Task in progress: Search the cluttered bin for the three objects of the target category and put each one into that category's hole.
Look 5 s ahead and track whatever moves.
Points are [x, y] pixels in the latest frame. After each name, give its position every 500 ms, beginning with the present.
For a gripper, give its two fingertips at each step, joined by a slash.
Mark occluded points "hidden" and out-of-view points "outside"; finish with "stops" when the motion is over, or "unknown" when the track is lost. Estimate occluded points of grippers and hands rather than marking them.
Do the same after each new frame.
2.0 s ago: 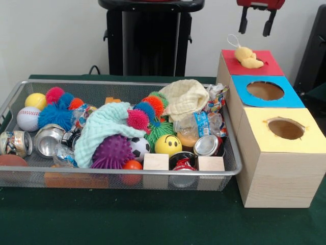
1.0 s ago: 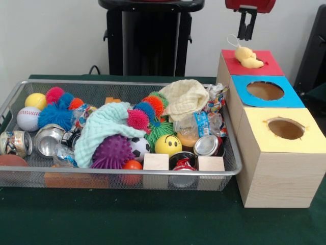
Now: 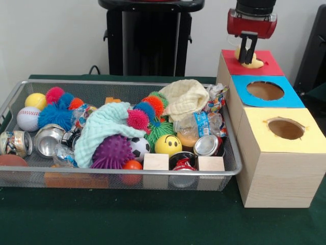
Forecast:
gripper: [241, 63]/[241, 63] [243, 65]/[243, 65] [243, 61]/[243, 61] [244, 61]/[244, 61] [240, 59]/[240, 59] [202, 66]/[202, 66] [183, 73]/[176, 72] [195, 76]/[176, 74] [198, 88]/[179, 88] [205, 99]/[186, 99] [204, 82]/[185, 81]

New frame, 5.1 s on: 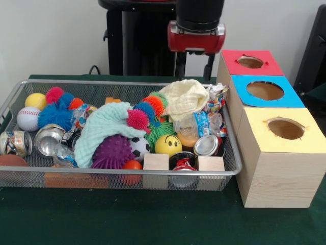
gripper: [199, 81]/[179, 80] [154, 86]/[135, 85] [156, 95]/[137, 94] [185, 113]/[166, 114] [182, 115]/[163, 116] [154, 108]/[135, 108] [142, 101]/[121, 101] [145, 101]/[123, 101] [190, 102]/[171, 104] [202, 108]/[185, 111] [199, 125]/[184, 128]

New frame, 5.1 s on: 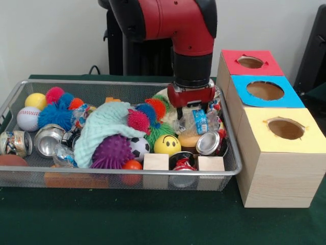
cream cloth: [181, 105] [162, 103] [139, 96] [128, 91] [129, 92] [131, 94] stops
mint green cloth: [103, 130] [97, 130] [81, 132] [70, 135] [67, 136] [65, 136] [66, 134] [67, 132] stops
polka-dot wrapping paper: [212, 105] [188, 103] [161, 105] [151, 110] [156, 117] [160, 123] stops
clear bottle with blue label: [197, 122] [187, 122] [179, 122] [183, 129] [188, 135] stops
multicolored spiky caterpillar toy: [149, 112] [132, 107] [106, 104] [97, 108] [100, 113] [105, 114] [109, 114] stops
purple spiky ball: [112, 153] [111, 152] [110, 151] [109, 151] stops
green spiky ball: [159, 135] [149, 132] [130, 128] [121, 127] [124, 126] [126, 126] [127, 126] stops
yellow smiley ball: [168, 147] [162, 148] [157, 148] [157, 148] stops
gripper: [198, 128]/[183, 131] [173, 123]/[157, 125] [129, 113]/[111, 115] [121, 123]/[104, 127] [112, 131]/[94, 136] [97, 133]/[78, 138] [87, 133]/[67, 139] [84, 114]/[65, 120] [98, 88]/[79, 93] [122, 75]/[105, 81] [152, 82]/[137, 87]

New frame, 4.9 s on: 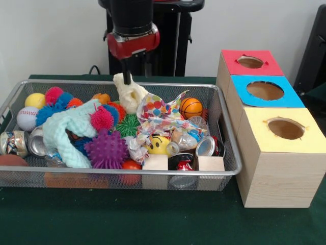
cream cloth: [131, 94] [138, 93] [133, 93] [134, 92] [136, 92] [137, 92] [142, 92] [158, 93] [161, 93] [155, 91] [155, 91]
gripper: [146, 79]/[131, 85] [176, 97]/[163, 102] [164, 88]/[149, 91] [108, 69]/[90, 68] [105, 77]/[87, 77] [128, 80]/[112, 82] [149, 88]/[133, 91] [190, 98]/[176, 102] [193, 97]/[178, 99] [171, 89]/[155, 90] [176, 91]/[161, 92]

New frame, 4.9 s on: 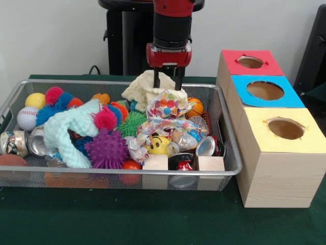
cream cloth: [154, 91] [157, 91] [146, 94] [137, 104] [133, 107] [132, 109] [132, 109] [131, 108] [123, 109] [117, 113] [111, 114]
mint green cloth: [68, 131] [68, 131] [68, 131] [68, 130] [68, 130] [68, 130] [68, 130] [67, 130] [64, 131] [61, 132] [57, 133]
polka-dot wrapping paper: [162, 122] [162, 122] [162, 123] [160, 128] [159, 129] [158, 129] [158, 129] [158, 128] [157, 127] [156, 127] [154, 128]
multicolored spiky caterpillar toy: [112, 114] [112, 114] [112, 114] [110, 116] [109, 117] [107, 118] [107, 118] [105, 119] [97, 119] [89, 120] [82, 122]
green spiky ball: [133, 125] [133, 125] [132, 126] [131, 129] [130, 132] [129, 134] [129, 134] [128, 134] [126, 133] stops
gripper: [173, 90]/[157, 91] [183, 97]/[168, 99] [165, 105]/[150, 106] [154, 121]/[138, 122] [152, 127]/[136, 129] [151, 127]/[135, 130] [151, 127]/[135, 130] [148, 123]/[132, 126] [139, 120]/[123, 124] [130, 123]/[112, 126] [128, 123]/[111, 126]

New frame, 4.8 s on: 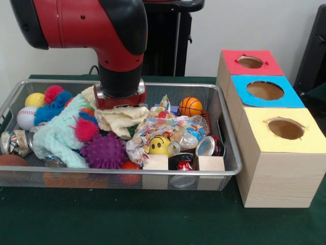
cream cloth: [115, 113] [105, 116] [87, 120] [70, 124] [71, 120] [69, 126] [82, 125] [89, 124] stops
mint green cloth: [60, 132] [53, 135] [43, 142] [37, 146] [37, 145] [38, 145] [42, 143] [43, 142] stops
polka-dot wrapping paper: [156, 128] [152, 128] [147, 128] [145, 128] [145, 128] [145, 128] [149, 127] [150, 127] stops
multicolored spiky caterpillar toy: [87, 120] [75, 124] [58, 127] [48, 128] [49, 127] [50, 126] [57, 126] [61, 127] stops
purple spiky ball: [104, 153] [101, 154] [95, 156] [90, 156] [90, 155] [93, 156] [97, 157] [98, 157] stops
gripper: [129, 123]/[111, 126] [125, 124]/[107, 127] [100, 131]/[80, 133] [84, 132]/[63, 134] [89, 123]/[68, 124] [70, 109]/[49, 109] [52, 94]/[31, 93] [76, 72]/[56, 72] [144, 73]/[127, 77] [203, 101]/[188, 106] [203, 112]/[188, 115]

